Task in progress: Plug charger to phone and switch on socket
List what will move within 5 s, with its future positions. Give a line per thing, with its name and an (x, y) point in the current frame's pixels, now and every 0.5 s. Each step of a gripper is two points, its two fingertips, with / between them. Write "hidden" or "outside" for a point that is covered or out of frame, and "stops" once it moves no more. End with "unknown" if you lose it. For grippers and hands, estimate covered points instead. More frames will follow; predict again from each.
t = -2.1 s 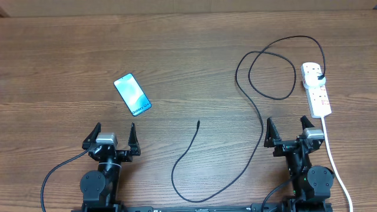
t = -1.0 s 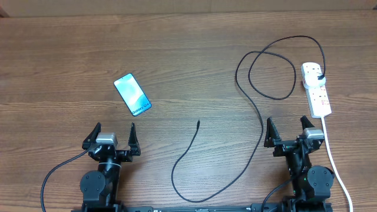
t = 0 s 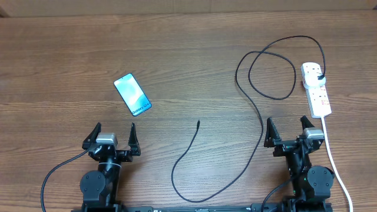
robot's left gripper: (101, 124)/(132, 124) (98, 125)/(130, 124) (94, 109)/(127, 108) (95, 91)/(128, 90) (105, 98)/(135, 95) (106, 104)/(134, 96) (107, 99)/(134, 87) (109, 98)/(135, 86) (109, 103)/(133, 85) (119, 104)/(141, 89) (121, 104)/(142, 88)

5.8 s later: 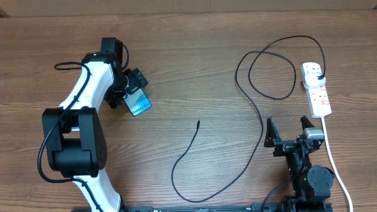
robot's left gripper: (121, 103)/(142, 87) (122, 104)/(143, 88) (122, 103)/(142, 87) (122, 106)/(141, 89) (120, 107)/(139, 89) (120, 109)/(139, 91) (117, 100)/(137, 83) (114, 100)/(135, 83) (124, 102)/(144, 86) stops

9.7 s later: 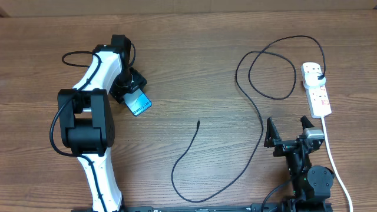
blue-screen smartphone: (133, 94) (132, 91) (137, 86) (150, 79) (163, 73) (172, 68) (176, 65) (176, 66) (176, 67) (175, 68) (167, 74)
robot's left gripper: (124, 101)/(139, 90) (124, 101)/(139, 89) (124, 90)/(139, 78) (149, 79)/(161, 64) (162, 79)/(172, 60) (171, 74)/(177, 54) (175, 73)/(179, 50) (175, 73)/(179, 50) (175, 74)/(179, 52) (175, 74)/(179, 52) (173, 77)/(178, 55)

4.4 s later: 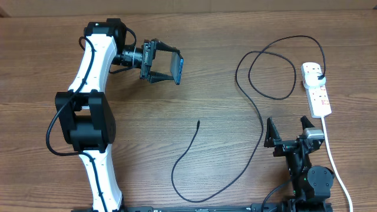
blue-screen smartphone: (176, 67) (168, 73) (161, 79) (155, 84) (156, 85) (157, 85) (158, 86) (158, 86) (167, 88) (182, 91) (194, 93)
robot's left gripper: (175, 74)/(179, 52) (174, 76)/(178, 53) (163, 87)/(172, 67) (151, 93)/(163, 77) (154, 93)/(167, 78) (155, 94)/(168, 78) (155, 94)/(168, 78) (155, 94)/(167, 77) (158, 98)/(168, 82) (177, 101)/(187, 84) (192, 101)/(201, 84)
robot's right gripper: (271, 119)/(302, 117) (271, 119)/(302, 117) (271, 119)/(302, 117) (271, 119)/(302, 117) (268, 120)/(299, 117) (262, 122)/(283, 121) (251, 97)/(270, 104) (226, 87)/(233, 100) (206, 95)/(218, 105) stops

